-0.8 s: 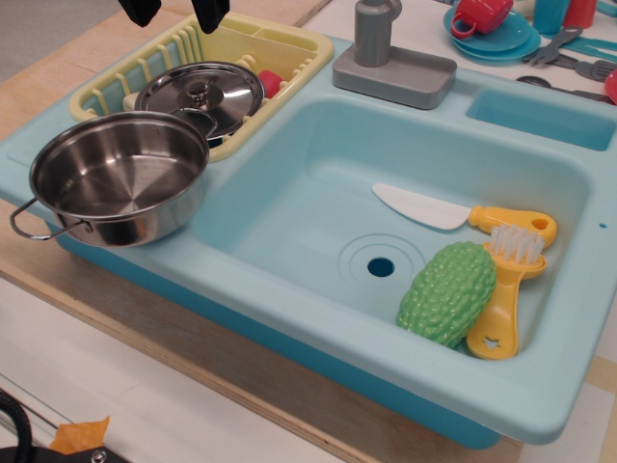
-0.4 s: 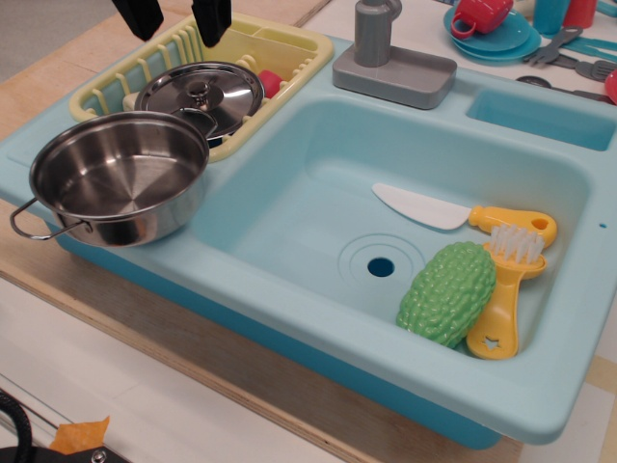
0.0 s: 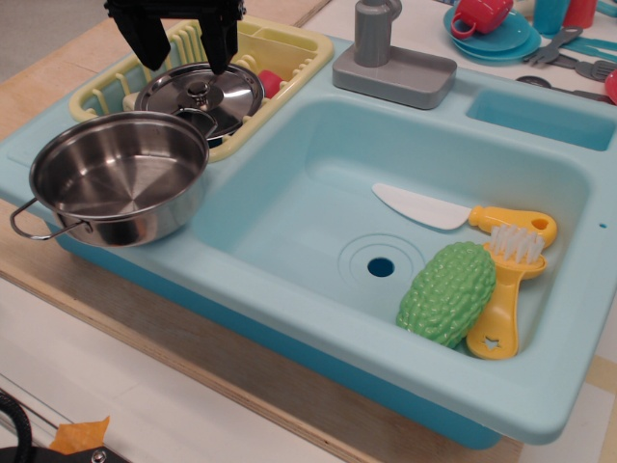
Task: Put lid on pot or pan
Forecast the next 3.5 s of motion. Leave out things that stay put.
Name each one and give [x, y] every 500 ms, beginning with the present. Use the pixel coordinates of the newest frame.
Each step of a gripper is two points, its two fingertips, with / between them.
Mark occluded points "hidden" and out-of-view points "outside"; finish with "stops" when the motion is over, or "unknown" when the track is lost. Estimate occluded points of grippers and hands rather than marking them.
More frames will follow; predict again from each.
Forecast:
round steel lid: [200, 101] [200, 102] [199, 103] [192, 85] [175, 14] [114, 57] [102, 123] [110, 161]
black robot gripper: [154, 68]/[219, 73] [169, 88]/[217, 92] [184, 102]/[210, 104] [179, 85]/[205, 87] [162, 11]/[193, 13] [99, 56]/[134, 53] [85, 123]/[120, 117] [83, 155]/[134, 146]

